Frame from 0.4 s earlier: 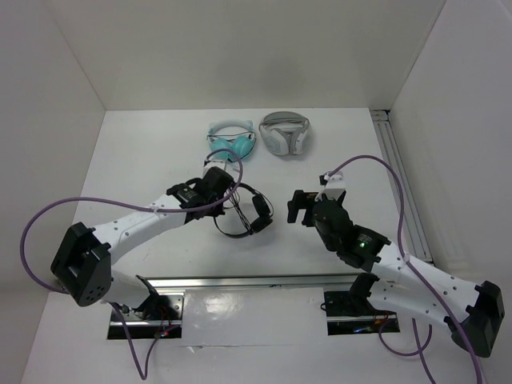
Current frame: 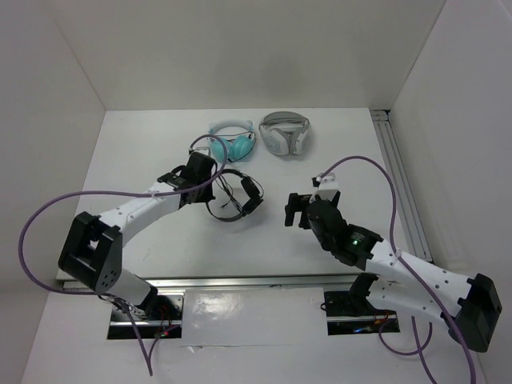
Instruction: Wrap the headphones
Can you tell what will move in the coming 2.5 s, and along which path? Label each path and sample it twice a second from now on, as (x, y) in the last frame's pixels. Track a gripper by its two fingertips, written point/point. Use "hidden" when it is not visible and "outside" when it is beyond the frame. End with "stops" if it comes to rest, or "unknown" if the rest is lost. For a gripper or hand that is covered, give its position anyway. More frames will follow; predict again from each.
robot's left gripper: (208, 196)/(208, 196) (206, 206)/(206, 206) (201, 202)/(207, 201) (196, 197)/(215, 193) (178, 210)/(204, 209) (132, 234)/(157, 234)
robot's right gripper: (287, 207)/(314, 205) (284, 209)/(312, 206) (282, 211)/(310, 208) (282, 210)/(309, 207) (286, 198)/(313, 192) (336, 215)/(358, 207)

